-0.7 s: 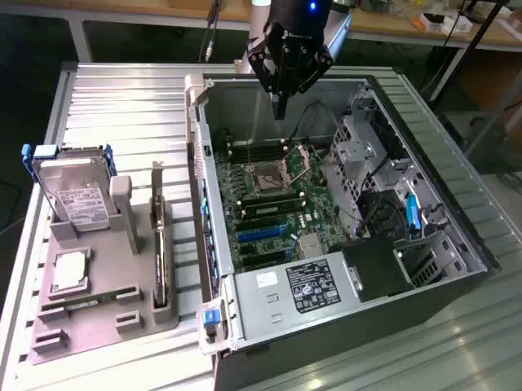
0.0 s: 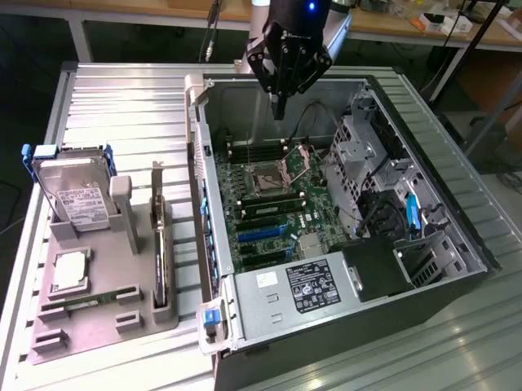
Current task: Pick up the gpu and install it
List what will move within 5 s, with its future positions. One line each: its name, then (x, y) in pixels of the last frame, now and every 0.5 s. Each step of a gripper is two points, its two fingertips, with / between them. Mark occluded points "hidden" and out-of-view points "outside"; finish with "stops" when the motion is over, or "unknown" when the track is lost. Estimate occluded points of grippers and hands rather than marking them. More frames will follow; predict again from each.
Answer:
black two-finger robot gripper: (277, 119)/(281, 119) (276, 119)/(281, 119) (275, 120)/(280, 120) (272, 121)/(277, 121) (270, 123)/(274, 123) (267, 124)/(272, 124) (262, 126)/(267, 126) (254, 130)/(260, 130) (247, 133)/(253, 133) (241, 137)/(247, 137) (235, 140)/(240, 140)

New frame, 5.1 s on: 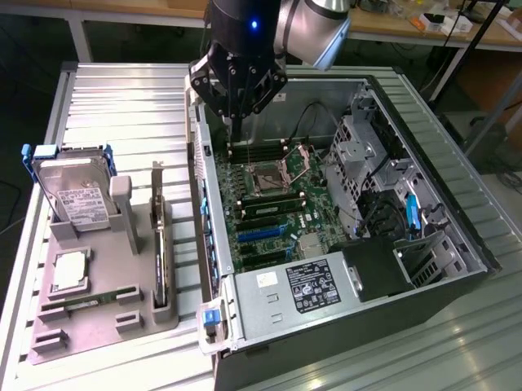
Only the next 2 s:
black two-finger robot gripper: (233, 141)/(238, 141) (229, 143)/(235, 143) (222, 147)/(227, 147) (214, 151)/(220, 151) (207, 156)/(213, 156)

